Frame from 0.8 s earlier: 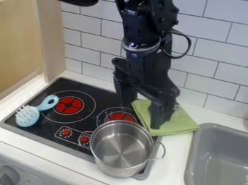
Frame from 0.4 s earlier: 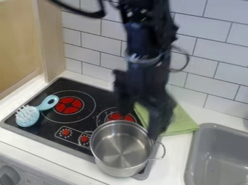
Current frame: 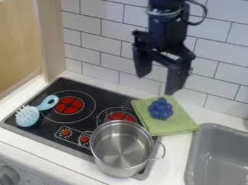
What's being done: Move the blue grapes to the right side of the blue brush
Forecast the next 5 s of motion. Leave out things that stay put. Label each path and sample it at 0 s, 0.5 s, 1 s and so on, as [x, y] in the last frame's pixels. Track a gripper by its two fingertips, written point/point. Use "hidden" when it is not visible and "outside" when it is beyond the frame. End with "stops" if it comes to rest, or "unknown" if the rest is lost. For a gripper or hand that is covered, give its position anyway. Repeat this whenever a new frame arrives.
blue toy grapes: [161, 109] [161, 109] [161, 109] [161, 110] [161, 111] [162, 109] [156, 102] [129, 92] [91, 82] [76, 101] [65, 119]
black robot gripper: [142, 77]/[170, 94] [151, 83]/[176, 98] [156, 90]/[178, 104] [155, 99]/[174, 110] [154, 108]/[170, 117] [155, 109]/[170, 117] [149, 99]/[163, 108] [122, 87]/[136, 96] [83, 77]/[97, 83] [67, 95]/[81, 101] [57, 114]/[72, 123]

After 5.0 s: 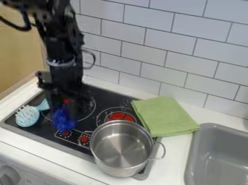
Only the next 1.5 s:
blue toy grapes: [65, 119] [67, 122] stops
black robot gripper: [57, 114]/[72, 123] [55, 115]/[79, 128] [55, 113]/[82, 130] [56, 96]/[85, 114]

